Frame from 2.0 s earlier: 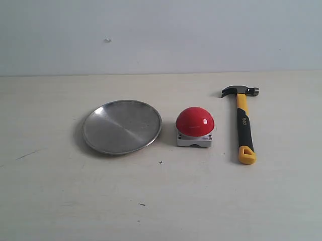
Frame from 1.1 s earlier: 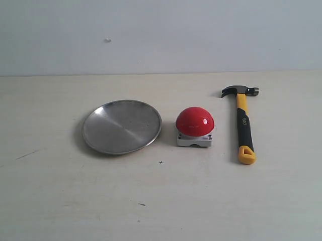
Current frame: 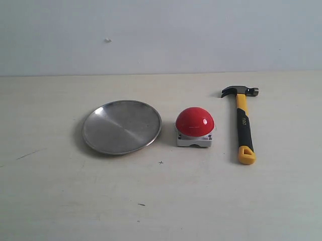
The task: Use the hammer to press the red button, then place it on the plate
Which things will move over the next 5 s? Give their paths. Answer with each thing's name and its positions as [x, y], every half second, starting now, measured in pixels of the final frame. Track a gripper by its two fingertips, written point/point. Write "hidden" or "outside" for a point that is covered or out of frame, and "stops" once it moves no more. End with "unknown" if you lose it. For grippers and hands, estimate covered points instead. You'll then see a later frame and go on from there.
yellow and black claw hammer: [243, 122] [243, 122] [243, 122] [243, 122] [243, 122] [243, 122] [243, 122] [243, 122] [250, 125] [254, 126] [248, 112]
robot's right gripper: outside [273, 20]/[273, 20] [270, 95]/[288, 92] [243, 67]/[258, 67] [236, 84]/[256, 86] [234, 97]/[254, 98] [233, 100]/[252, 102] [232, 100]/[250, 102] [236, 105]/[249, 105] [238, 106]/[249, 105] [230, 83]/[242, 82]

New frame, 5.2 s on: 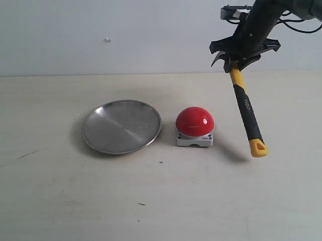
yellow and black claw hammer: [244, 102] [241, 88] [206, 94] [158, 107] [136, 128] [135, 128] [135, 128] [135, 128] [136, 128] [139, 124] [139, 110]
robot's left gripper: outside outside outside outside outside outside outside outside outside [77, 93]/[80, 94] [104, 110]/[119, 115]
robot's right gripper: [225, 71]/[237, 70] [219, 53]/[231, 54] [195, 39]/[205, 44] [160, 53]/[168, 61] [127, 73]/[137, 79] [127, 73]/[137, 79] [129, 73]/[139, 78] [130, 73]/[140, 78] [132, 73]/[142, 78] [136, 75]/[146, 80] [139, 61]/[150, 67]

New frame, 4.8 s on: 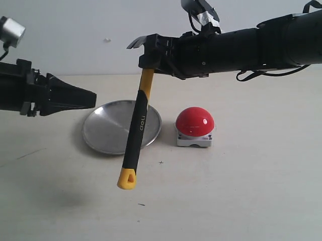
yellow and black claw hammer: [139, 110] [139, 110] [139, 110] [139, 110] [137, 110] [137, 110] [139, 109] [142, 111] [145, 114] [149, 107] [130, 74]
robot's left gripper: [88, 100]/[100, 102] [111, 130]/[128, 134] [136, 144]/[155, 151] [138, 149]/[156, 155] [147, 151]/[154, 153] [147, 151]/[154, 154] [148, 148]/[155, 151] [146, 146]/[153, 149] [147, 138]/[155, 140] [147, 137]/[154, 140] [127, 95]/[136, 98]
robot's right gripper: [138, 62]/[149, 67] [137, 61]/[148, 67] [137, 61]/[148, 67] [137, 61]/[148, 67] [138, 61]/[148, 67] [138, 61]/[148, 67] [136, 57]/[152, 68] [145, 74]/[163, 83] [154, 83]/[173, 88] [197, 84]/[209, 82] outside

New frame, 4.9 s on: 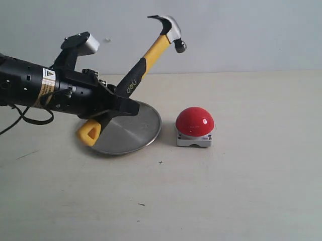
yellow and black claw hammer: [135, 78] [111, 55] [85, 65] [67, 103] [90, 117] [123, 109] [143, 104] [143, 102] [144, 103] [144, 101] [146, 79]
robot's left gripper: [133, 107]/[142, 109] [97, 75]/[105, 83] [69, 69]/[77, 79] [49, 120]/[57, 129] [74, 140]/[84, 146] [119, 132]/[129, 137] [131, 130]/[141, 135] [134, 126]/[144, 131] [135, 134]/[145, 139] [135, 128]/[146, 133] [134, 88]/[145, 92]
robot's right gripper: outside outside outside outside outside outside outside outside [315, 187]/[315, 187] stops

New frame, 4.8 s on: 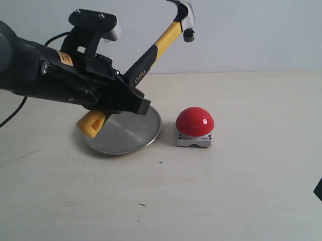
yellow and black claw hammer: [142, 66] [151, 98] [143, 105] [109, 75] [104, 95] [104, 100] [104, 100] [107, 103] [110, 111] [117, 119] [126, 124]
robot's left gripper: [134, 97]/[145, 101] [141, 140]/[151, 145] [131, 69]/[143, 72] [105, 98]/[115, 97] [112, 112]/[119, 109] [112, 119]/[119, 116] [111, 120]/[119, 116] [112, 121]/[119, 116] [116, 136]/[124, 132] [124, 138]/[132, 134] [125, 140]/[140, 130]

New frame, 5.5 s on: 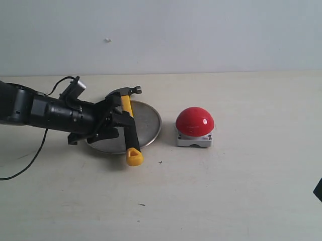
robot's left gripper: [120, 135]/[134, 124] [101, 106]/[103, 105] [32, 59]/[33, 59] outside outside outside outside outside outside outside outside

